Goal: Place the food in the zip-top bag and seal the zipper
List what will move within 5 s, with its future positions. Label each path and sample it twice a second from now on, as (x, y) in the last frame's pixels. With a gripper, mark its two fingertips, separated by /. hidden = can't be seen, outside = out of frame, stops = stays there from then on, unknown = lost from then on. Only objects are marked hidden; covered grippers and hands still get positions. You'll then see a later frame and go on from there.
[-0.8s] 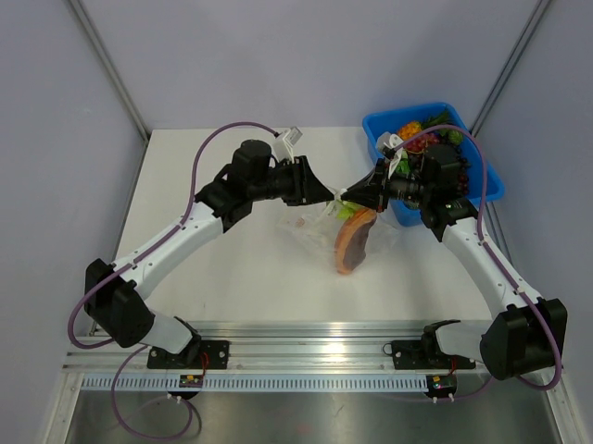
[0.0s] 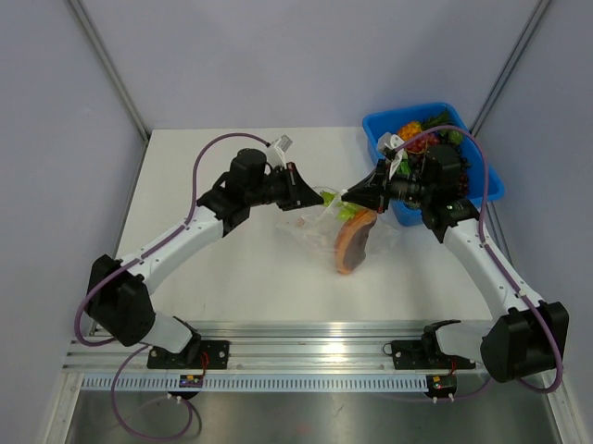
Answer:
clear zip-top bag: (341, 232) (343, 233) (343, 234) (341, 235) (341, 237) (341, 238) (335, 239) (335, 240) (335, 241) (335, 241) (330, 239)
orange-edged meat slice: (353, 241) (353, 243) (354, 246) (354, 247) (354, 247) (352, 248) (348, 251) (348, 253) (349, 253) (349, 253) (344, 253)
leafy green celery stalk: (344, 208) (349, 216) (349, 219) (349, 220) (349, 221) (348, 223) (347, 224) (347, 226) (348, 227) (349, 225) (345, 224)
robot's left gripper: (323, 200)/(323, 200) (348, 223)/(348, 223) (326, 211)/(340, 214) (298, 178)/(316, 188) (330, 184)/(338, 203) (340, 193)/(344, 206) (347, 199)/(348, 205) (349, 202)/(349, 203) (351, 206)/(351, 207) (349, 205)/(349, 206) (349, 200)/(350, 201)
robot's right gripper: (343, 195)/(343, 195) (343, 196)/(343, 196) (345, 200)/(345, 200) (345, 202)/(345, 202) (346, 203)/(346, 203) (346, 204)/(346, 204) (347, 204)/(347, 204) (346, 208)/(347, 205) (355, 205)/(361, 189) (357, 206)/(362, 190) (356, 209)/(360, 197)

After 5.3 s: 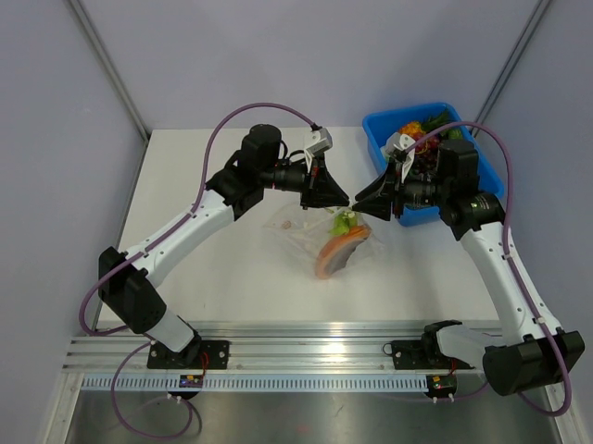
clear zip-top bag: (327, 237) (330, 237) (331, 237) (333, 238) (341, 238) (352, 238) (350, 228) (345, 219) (339, 199) (301, 213) (263, 240)
orange-edged meat slice: (340, 252) (344, 251) (344, 250) (345, 249) (347, 247) (351, 245) (354, 239) (354, 231) (345, 213) (301, 223) (267, 251)
leafy green celery stalk: (344, 224) (346, 222) (346, 222) (348, 219) (351, 215) (353, 212) (354, 203) (354, 197) (343, 185) (291, 203) (261, 238)
robot's left gripper: (350, 200)/(350, 201) (350, 199)/(350, 200) (349, 201)/(349, 202) (339, 203)/(339, 204) (328, 214)/(328, 215) (315, 224)/(315, 224) (284, 213)/(284, 213) (272, 222)/(272, 222) (270, 195)/(270, 195) (216, 156)/(243, 158) (209, 179)/(238, 180)
robot's right gripper: (353, 206)/(355, 198) (351, 207)/(352, 203) (352, 205)/(352, 205) (356, 198)/(356, 198) (357, 195)/(357, 195) (360, 190)/(360, 190) (363, 184)/(363, 184) (366, 176)/(366, 176) (350, 162)/(350, 162) (285, 184)/(299, 161) (356, 174)/(390, 173)

